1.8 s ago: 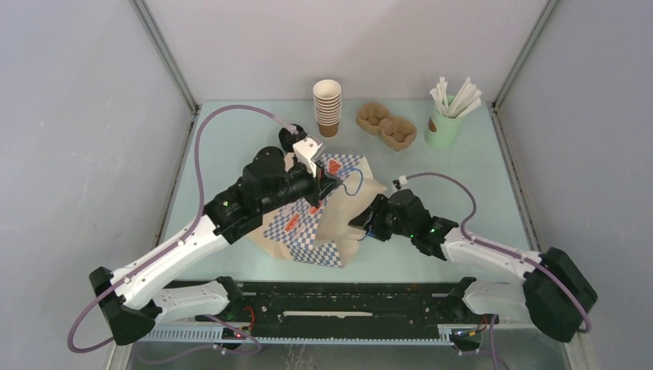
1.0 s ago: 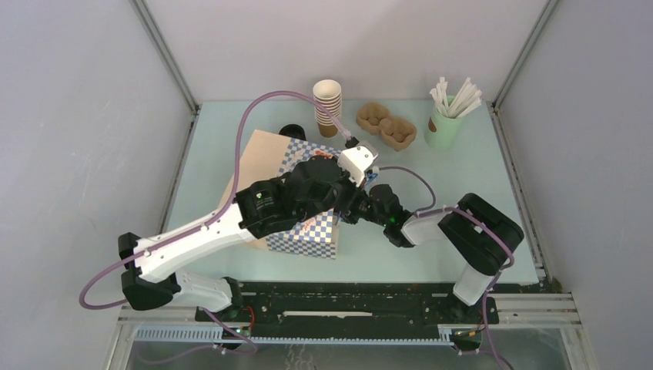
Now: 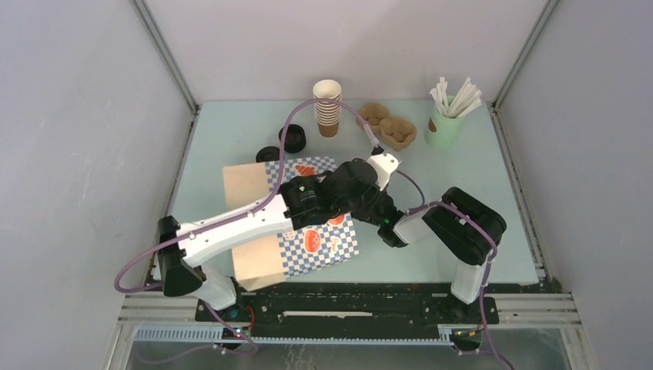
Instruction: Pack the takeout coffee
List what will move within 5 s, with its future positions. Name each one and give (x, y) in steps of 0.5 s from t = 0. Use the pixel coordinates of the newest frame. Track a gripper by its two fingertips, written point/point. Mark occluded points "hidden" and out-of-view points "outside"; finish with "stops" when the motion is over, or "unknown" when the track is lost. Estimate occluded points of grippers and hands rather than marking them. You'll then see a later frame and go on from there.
checkered paper bag: (291, 219) (295, 233) (302, 230) (323, 209) (333, 205) (335, 205) (337, 202) (345, 202) (350, 204) stops
robot's left gripper: (375, 199)/(375, 199) (346, 205)/(346, 205) (361, 186)/(361, 186) (390, 177)/(390, 177) (368, 206)/(368, 206) (378, 209)/(378, 209) (378, 200)/(378, 200) (381, 181)/(381, 181) (390, 192)/(390, 192) (392, 196)/(392, 196) (384, 192)/(384, 192)
robot's right gripper: (315, 208)/(315, 209) (339, 212)/(344, 215) (360, 211)/(374, 216) (348, 234)/(357, 236) (359, 223)/(371, 229) (357, 214)/(367, 223) (353, 201)/(361, 209) (351, 205)/(360, 213) (352, 194)/(360, 203) (353, 185)/(358, 191) (358, 184)/(358, 184)

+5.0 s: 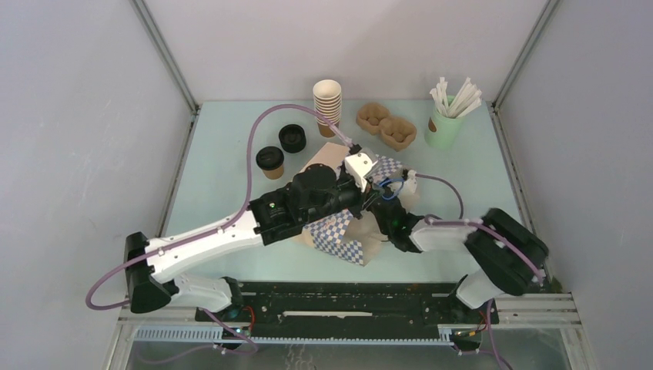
checkered paper bag: (351, 202) (342, 208) (327, 212) (316, 212) stops
brown pulp cup carrier: hidden (377, 193) (381, 163) (367, 132) (361, 121) (351, 122) (345, 126) (343, 129) (342, 132) (342, 135) (362, 142)
robot's left gripper: (383, 190)/(383, 190) (349, 154)/(349, 154) (322, 145)/(322, 145) (284, 138)/(312, 145) (327, 142)/(337, 147) (325, 142)/(325, 142) (314, 146)/(314, 146) (312, 152)/(312, 152) (313, 152)/(313, 152) (292, 143)/(316, 156) (275, 151)/(296, 148)
robot's right gripper: (359, 183)/(359, 183) (392, 182)/(392, 182) (412, 150)/(412, 150) (396, 113)/(396, 113) (389, 100)/(389, 100) (378, 115)/(393, 117) (358, 150)/(378, 122) (326, 152)/(342, 123) (330, 143)/(343, 120) (332, 139)/(340, 125) (359, 143)/(368, 129)

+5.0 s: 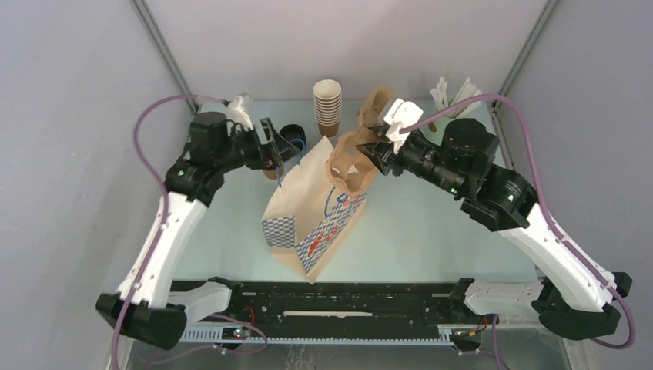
checkered paper bag: (315, 211) (315, 203) (304, 197) (316, 204) (321, 202) (321, 205) (322, 208) (328, 217) (337, 222) (334, 224) (331, 224)
brown pulp cup carrier: (363, 142) (341, 176) (332, 202) (329, 200) (334, 199) (326, 208) (322, 216) (326, 225) (333, 237) stops
robot's left gripper: (278, 153)/(297, 150) (306, 144)/(306, 144) (321, 141)/(321, 141) (326, 149)/(326, 149) (328, 155)/(328, 155) (330, 157)/(330, 157) (329, 160)/(329, 160) (348, 167)/(348, 167) (361, 186)/(361, 186) (365, 189)/(365, 189) (365, 193)/(365, 193)
robot's right gripper: (359, 144)/(369, 130) (335, 174)/(340, 162) (326, 205)/(330, 196) (326, 199)/(333, 190) (334, 198)/(342, 187) (329, 196)/(338, 186) (327, 211)/(333, 200) (334, 221)/(341, 211) (328, 227)/(336, 218) (322, 229)/(330, 220) (315, 229)/(321, 219)

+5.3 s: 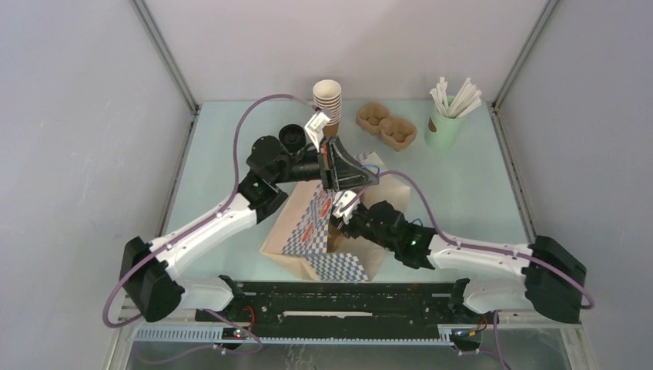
checkered paper bag: (335, 221) (340, 213) (334, 213) (332, 211) (327, 209) (325, 208) (325, 208) (329, 199) (336, 192) (344, 187) (366, 172)
brown pulp cup carrier: (333, 232) (334, 224) (327, 224) (323, 221) (324, 219) (326, 217) (326, 217) (332, 209) (343, 204) (357, 200) (384, 193)
robot's left gripper: (379, 180)/(379, 180) (367, 162)/(367, 162) (349, 162)/(349, 162) (341, 161)/(341, 161) (326, 155)/(326, 155) (325, 156)/(325, 156) (325, 157)/(325, 157) (329, 140)/(329, 140) (327, 139)/(327, 139) (329, 146)/(329, 146) (328, 129)/(328, 129)
robot's right gripper: (330, 217)/(336, 206) (336, 224)/(342, 213) (332, 223)/(338, 212) (323, 224)/(330, 207) (322, 216)/(340, 189) (358, 183)/(389, 174) (364, 189)/(381, 195) (376, 193)/(376, 193) (376, 191)/(376, 191) (381, 175)/(381, 175) (404, 160)/(404, 160)

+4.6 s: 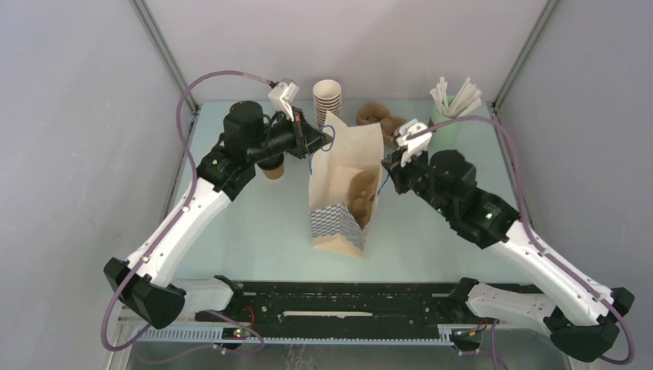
checkered paper bag: (346, 185) (366, 173) (363, 179) (353, 185) (348, 184) (367, 172) (376, 175) (344, 185) (328, 199) (335, 196) (354, 185)
brown pulp cup carrier: (360, 199) (383, 193) (374, 197) (358, 199) (347, 194) (381, 201) hidden (329, 202) (319, 206) (329, 204) (356, 201)
robot's left gripper: (331, 138)/(331, 138) (334, 125)/(334, 125) (325, 131)/(325, 131) (346, 131)/(346, 131) (341, 125)/(341, 125) (319, 124)/(319, 124) (321, 141)/(321, 141) (317, 124)/(317, 124) (328, 136)/(328, 136) (325, 139)/(325, 139) (343, 115)/(343, 115)
robot's right gripper: (384, 160)/(384, 160) (406, 170)/(406, 170) (409, 172)/(409, 172) (389, 184)/(389, 184) (396, 174)/(396, 174) (397, 149)/(397, 149) (388, 141)/(388, 141) (393, 168)/(393, 168) (378, 203)/(378, 203) (382, 193)/(382, 193) (397, 176)/(397, 176)

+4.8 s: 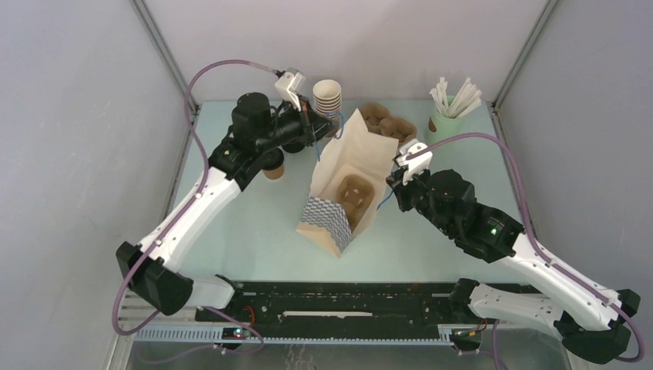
checkered paper bag: (350, 184) (363, 187) (375, 188) stops
brown pulp cup carrier: (352, 200) (365, 201) (378, 201) stops
robot's left gripper: (338, 124)/(338, 124) (341, 108)/(347, 108) (287, 102)/(308, 97) (250, 144)/(276, 136) (256, 153)/(281, 151) (258, 149)/(282, 148) (259, 151)/(283, 150) (259, 154)/(281, 153) stops
robot's right gripper: (390, 178)/(390, 178) (404, 179)/(404, 179) (431, 178)/(431, 178) (420, 176)/(420, 176) (418, 175)/(418, 175) stops

